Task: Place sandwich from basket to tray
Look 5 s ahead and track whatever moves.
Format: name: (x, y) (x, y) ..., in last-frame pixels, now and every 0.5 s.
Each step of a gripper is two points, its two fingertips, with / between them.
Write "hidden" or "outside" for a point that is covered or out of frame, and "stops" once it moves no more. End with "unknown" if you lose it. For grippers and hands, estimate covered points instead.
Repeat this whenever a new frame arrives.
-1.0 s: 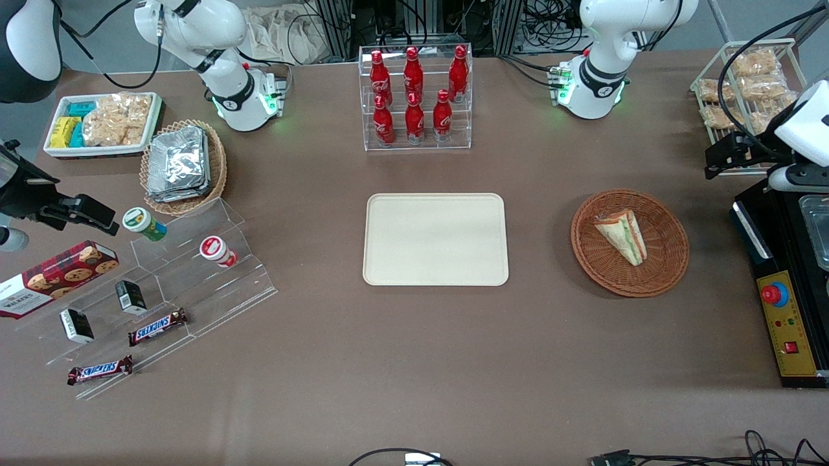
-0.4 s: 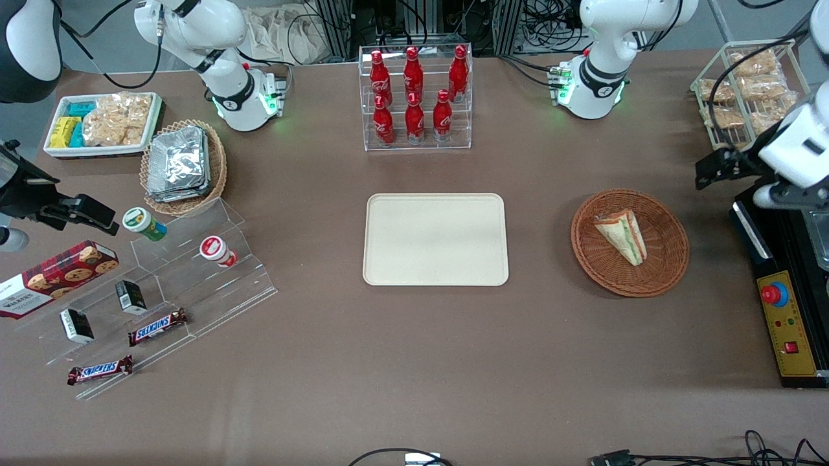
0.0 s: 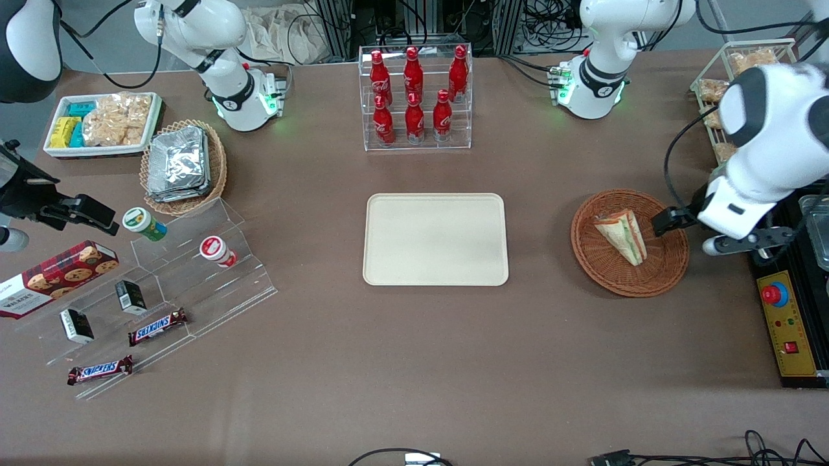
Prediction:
wrapped triangular sandwich: (623, 236) (623, 236) (623, 236) (623, 235) (616, 233) (592, 229) (537, 237) (483, 245) (473, 241) (470, 235) (471, 233)
gripper: (657, 233)/(699, 225) (630, 239)/(663, 226) (616, 237)/(644, 222) (610, 239)/(634, 226) (616, 228)/(627, 223) (597, 210)/(605, 209) (531, 215)/(540, 216) (469, 230)/(477, 230) (459, 235)/(466, 236) (466, 228)/(472, 229) (466, 227)/(474, 228)

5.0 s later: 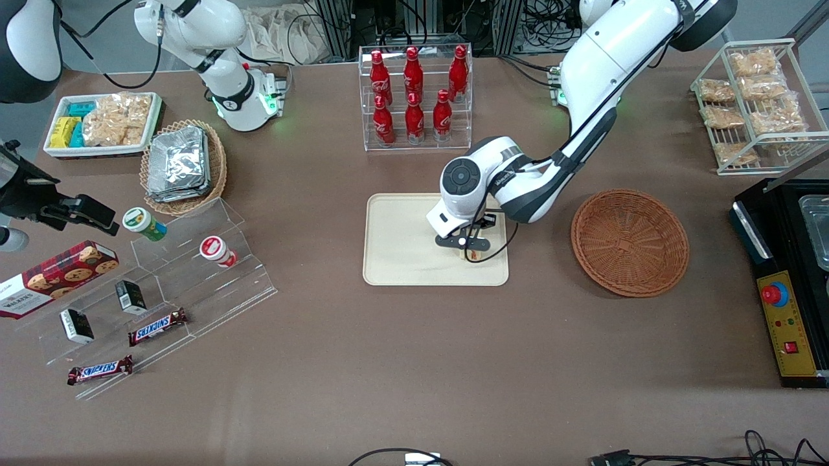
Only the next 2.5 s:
gripper: (466, 227)/(474, 228) (457, 226)/(488, 227) (496, 254)/(535, 248) (574, 273)/(615, 259) (642, 243)/(689, 235) (679, 212)/(731, 211)

